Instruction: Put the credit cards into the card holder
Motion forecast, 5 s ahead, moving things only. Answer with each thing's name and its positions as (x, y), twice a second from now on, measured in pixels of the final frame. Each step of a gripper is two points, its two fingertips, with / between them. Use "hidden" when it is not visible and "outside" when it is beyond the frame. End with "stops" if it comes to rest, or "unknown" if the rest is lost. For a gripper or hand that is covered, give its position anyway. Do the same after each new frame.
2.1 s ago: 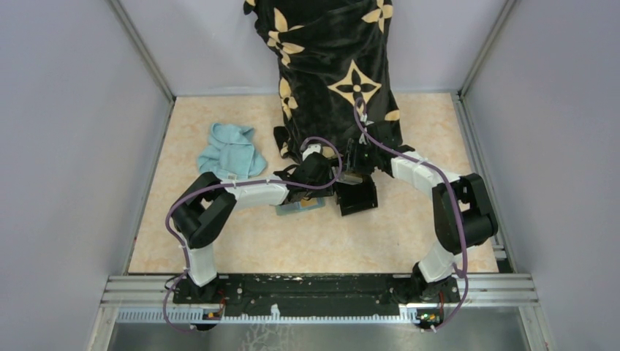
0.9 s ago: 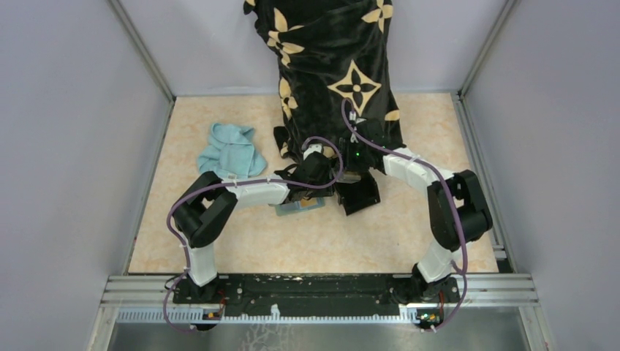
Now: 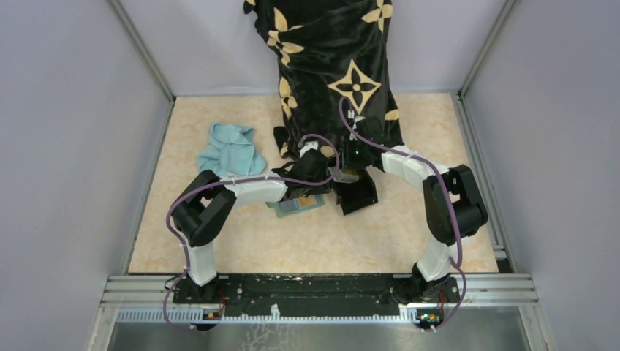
robot's right gripper: (337, 167)/(343, 167) (335, 166)/(340, 166) (334, 166)/(335, 166) (331, 177)/(341, 176) (334, 180)/(344, 179) (342, 176)/(352, 174) (349, 174)/(361, 172) (342, 171)/(355, 169) (338, 167)/(350, 166) (337, 166)/(348, 166) (335, 167)/(345, 166)

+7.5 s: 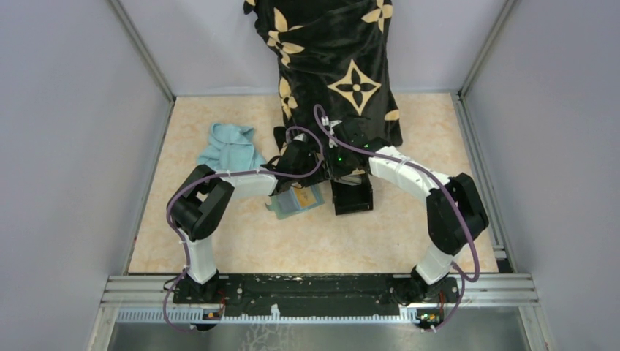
robot's left gripper: (323, 179)/(330, 177) (324, 178)/(330, 176) (322, 182)/(328, 179) (322, 181)/(328, 179) (320, 183)/(326, 181) (316, 180)/(322, 178) (314, 180)/(320, 178) (310, 181)/(316, 180) (310, 180)/(317, 178) (309, 180)/(316, 178) (302, 171)/(314, 169)
robot's right gripper: (325, 176)/(330, 175) (326, 171)/(333, 169) (342, 188)/(355, 189) (349, 177)/(360, 185) (345, 174)/(354, 183) (346, 173)/(354, 182) (346, 172)/(353, 181) (348, 169)/(354, 178) (351, 167)/(356, 174) (352, 164)/(353, 165) (355, 161)/(355, 161)

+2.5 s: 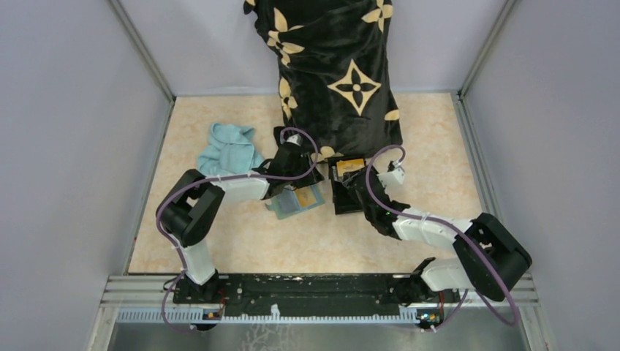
gold credit card: (350, 168) (350, 168) (350, 167) (350, 167) (348, 164) (350, 162) (338, 177) (325, 192) (317, 201) (312, 198) (303, 196)
robot's left gripper: (316, 179)/(323, 178) (314, 179)/(321, 178) (310, 181)/(317, 180) (310, 180)/(316, 178) (309, 180)/(316, 178) (303, 173)/(314, 170) (305, 180)/(316, 180) (310, 191)/(318, 194) (317, 196)/(318, 197) (313, 195)/(313, 195) (302, 191)/(302, 191)
robot's right gripper: (346, 173)/(354, 182) (346, 172)/(353, 181) (347, 169)/(354, 178) (351, 167)/(356, 175) (352, 164)/(353, 166) (354, 161)/(354, 161) (342, 181)/(342, 181) (326, 195)/(326, 195) (321, 197)/(321, 197) (321, 194)/(327, 195) (330, 172)/(340, 172)

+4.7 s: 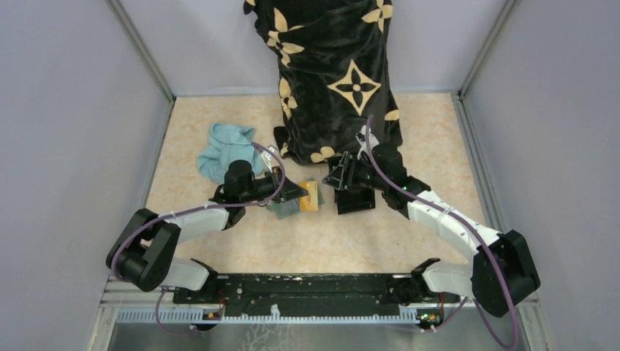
gold credit card: (308, 196) (299, 197) (297, 198) (296, 198) (294, 198) (292, 197) (291, 196) (283, 199) (279, 204) stops
black card box: (352, 184) (352, 184) (354, 184) (362, 186) (375, 191) (377, 189) stops
robot's left gripper: (307, 192)/(307, 192) (298, 192)/(298, 192) (295, 193)/(295, 193) (294, 193)/(294, 193) (293, 192)/(293, 192) (293, 192)/(293, 192) (289, 191)/(289, 191) (281, 194)/(281, 194) (276, 200)/(276, 200) stops
robot's right gripper: (324, 179)/(333, 180) (329, 177)/(339, 176) (332, 179)/(336, 178) (341, 178)/(343, 178) (357, 184)/(359, 184) (357, 184)/(364, 181) (350, 170)/(367, 164) (332, 180)/(334, 179) (319, 190)/(319, 190) (314, 192)/(314, 192) (313, 192)/(314, 192)

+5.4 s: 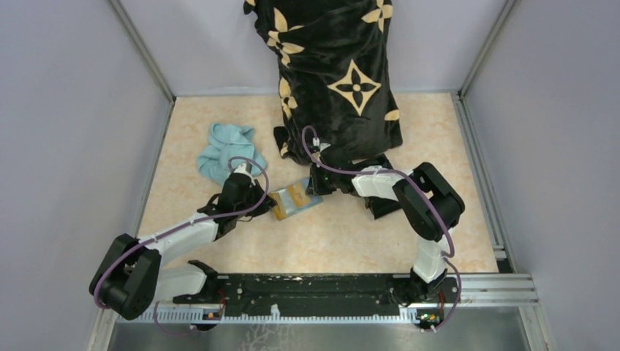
gold credit card: (278, 207) (278, 207) (277, 207) (277, 207) (276, 207) (271, 205) (265, 199) (268, 196) (277, 199) (282, 199) (283, 199)
robot's left gripper: (275, 201)/(275, 201) (275, 202)/(275, 202) (274, 202)/(274, 202) (274, 202)/(274, 202) (274, 203)/(274, 203) (267, 202)/(267, 202) (263, 194)/(263, 194) (266, 193)/(266, 193) (276, 194)/(276, 194) (280, 193)/(280, 193) (282, 193)/(282, 193)
robot's right gripper: (306, 192)/(309, 192) (301, 195)/(303, 195) (295, 193)/(298, 193) (289, 195)/(292, 195) (282, 200)/(285, 199) (281, 202)/(284, 202) (280, 203)/(286, 202) (281, 201)/(287, 200) (285, 196)/(291, 196) (307, 194)/(308, 194) (311, 193)/(312, 193)

